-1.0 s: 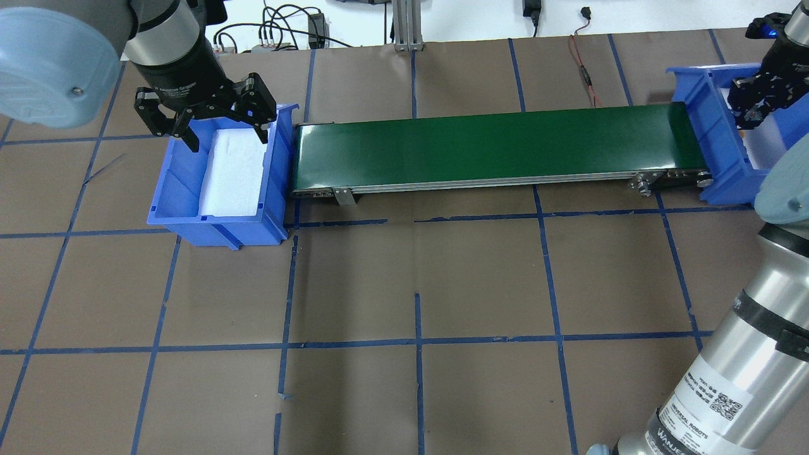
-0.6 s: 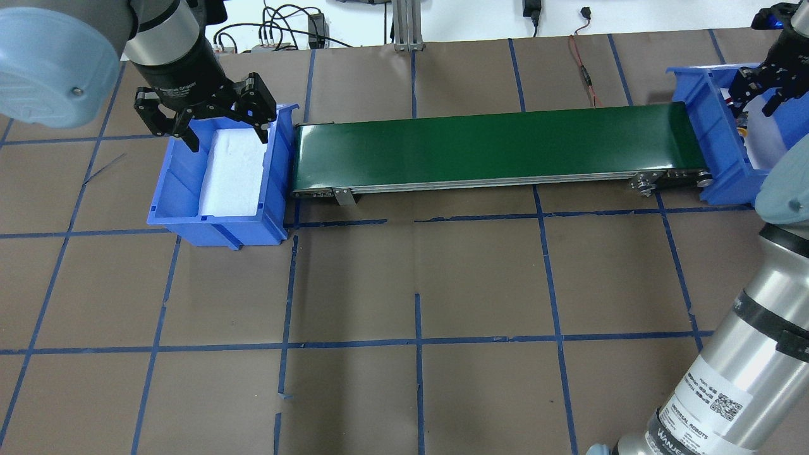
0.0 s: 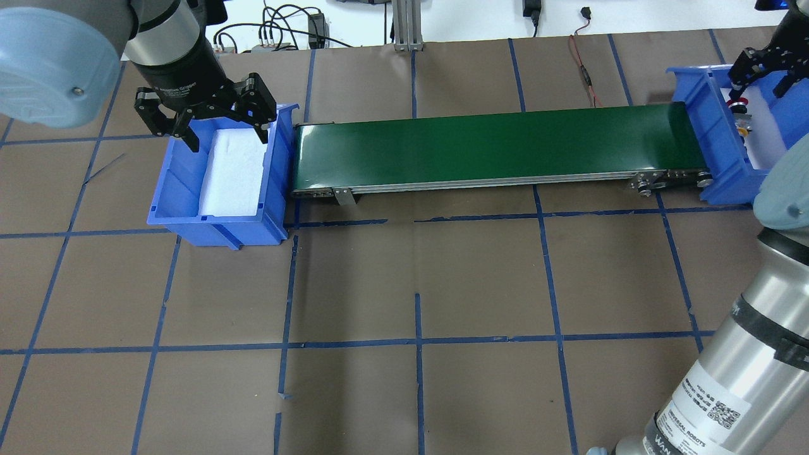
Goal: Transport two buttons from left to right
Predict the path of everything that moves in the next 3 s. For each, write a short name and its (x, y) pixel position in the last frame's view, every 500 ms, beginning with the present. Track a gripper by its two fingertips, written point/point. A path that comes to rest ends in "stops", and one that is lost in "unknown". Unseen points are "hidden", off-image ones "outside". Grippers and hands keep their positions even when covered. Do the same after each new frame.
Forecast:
robot's right gripper: (735, 98)/(775, 95) (700, 67)/(743, 60) (611, 47)/(664, 40) (570, 100)/(629, 90) (554, 150)/(618, 139) (532, 116)/(597, 111) (505, 112)/(569, 104)

